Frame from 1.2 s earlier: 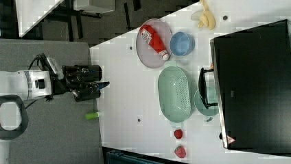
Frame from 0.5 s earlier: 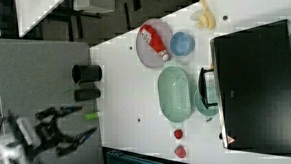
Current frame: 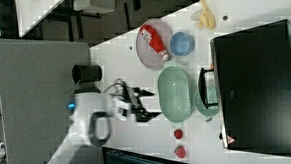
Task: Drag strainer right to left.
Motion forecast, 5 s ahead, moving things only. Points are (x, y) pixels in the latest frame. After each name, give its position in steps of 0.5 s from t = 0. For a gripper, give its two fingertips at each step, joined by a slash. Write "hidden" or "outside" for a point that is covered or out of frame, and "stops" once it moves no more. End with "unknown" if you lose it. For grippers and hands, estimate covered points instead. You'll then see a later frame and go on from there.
green oval strainer: (174, 94) (174, 94) (173, 94) (167, 97) (161, 100) (152, 100) (142, 100) (135, 99) (129, 98) (123, 98) (121, 97)
black two-finger gripper: (155, 94)/(162, 113) (163, 88)/(169, 106) (171, 83)/(174, 100) (166, 87)/(169, 104) (161, 92)/(164, 109) (153, 92)/(155, 108) (144, 92)/(145, 108) (137, 91)/(137, 106) (130, 89)/(131, 104) (124, 88)/(125, 102) (114, 88)/(116, 102)

